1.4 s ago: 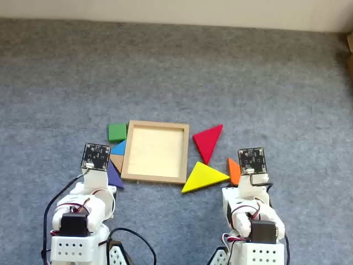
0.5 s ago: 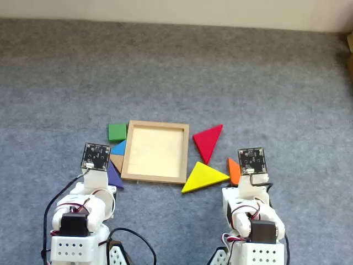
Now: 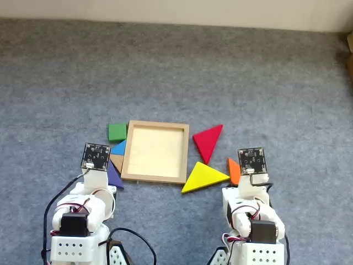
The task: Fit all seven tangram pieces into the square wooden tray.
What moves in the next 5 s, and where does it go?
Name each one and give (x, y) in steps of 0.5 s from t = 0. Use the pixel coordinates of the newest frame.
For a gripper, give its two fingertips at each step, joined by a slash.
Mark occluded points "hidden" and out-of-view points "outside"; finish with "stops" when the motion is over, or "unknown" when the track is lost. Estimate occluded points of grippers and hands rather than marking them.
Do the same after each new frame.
right gripper: (237, 188)/(243, 188) (237, 188)/(243, 188) (237, 188)/(243, 188) (237, 188)/(243, 188) (246, 183)/(251, 184) (254, 179)/(260, 181) (259, 169)/(264, 171) (237, 157)/(243, 158) (209, 144)/(216, 146) (195, 138)/(210, 143) (194, 136)/(215, 144)

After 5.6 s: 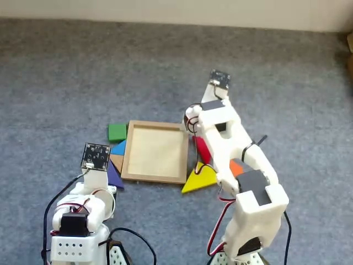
red large triangle: (207, 142) (208, 142) (209, 143) (210, 143) (214, 143) (189, 147) (174, 152) stops
right gripper: (195, 136)/(217, 145) (195, 137)/(216, 145) (196, 138)/(215, 145) (198, 138)/(217, 146) (202, 139)/(221, 146) (177, 145)/(197, 149) (160, 152)/(181, 152) (158, 153)/(179, 153) (158, 152)/(180, 152) (159, 154)/(181, 153) (163, 158)/(184, 156)

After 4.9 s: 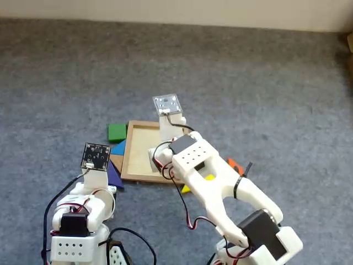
yellow large triangle: (203, 177) (203, 177) (203, 177) (203, 177) (203, 177) (203, 178) (202, 182) (201, 185) (200, 190) (198, 194) (197, 195)
right gripper: (161, 158)/(183, 156) (169, 158)/(187, 157) (174, 154)/(190, 153) (178, 151)/(191, 151) (183, 151)/(193, 151) (192, 153)/(201, 153) (201, 164)/(210, 163) (211, 175)/(219, 174) (214, 187)/(221, 184) (212, 196)/(219, 192) (211, 195)/(218, 190)

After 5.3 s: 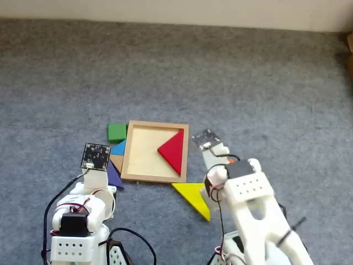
right gripper: (210, 194)/(217, 189) (194, 200)/(208, 189) (186, 203)/(206, 185) (185, 206)/(206, 186) (183, 204)/(204, 185) (182, 203)/(203, 184) (183, 203)/(202, 183) (183, 202)/(202, 182) (183, 202)/(204, 184) stops

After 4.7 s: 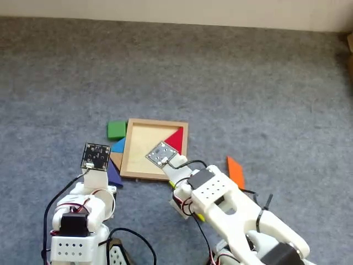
yellow large triangle: (194, 196) (193, 197) (192, 195) (189, 188) (176, 170) hidden (156, 145) (152, 155) (152, 160) (154, 158) (155, 158)
right gripper: (185, 203)/(205, 186) (185, 203)/(204, 187) (185, 201)/(203, 185) (182, 195)/(199, 178) (168, 177)/(186, 160) (156, 161)/(176, 137) (150, 156)/(168, 128) (148, 165)/(163, 138) (149, 168)/(162, 143) (150, 167)/(162, 142) (151, 167)/(164, 139)

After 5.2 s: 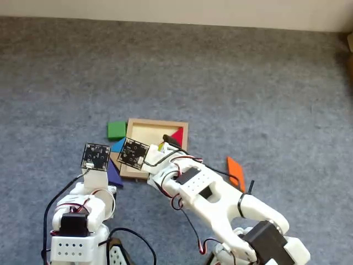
yellow large triangle: (155, 158) (156, 158) (157, 158) (157, 160) (158, 162) (158, 163) (158, 163) (156, 164) stops
right gripper: (151, 167)/(165, 137) (152, 155)/(161, 139) (154, 145)/(158, 142) (154, 146)/(159, 143) (155, 147)/(159, 144) (152, 139)/(157, 135) (161, 154)/(165, 150) (159, 160)/(164, 156) (158, 166)/(162, 162) (175, 160)/(179, 157) (192, 155)/(197, 152)

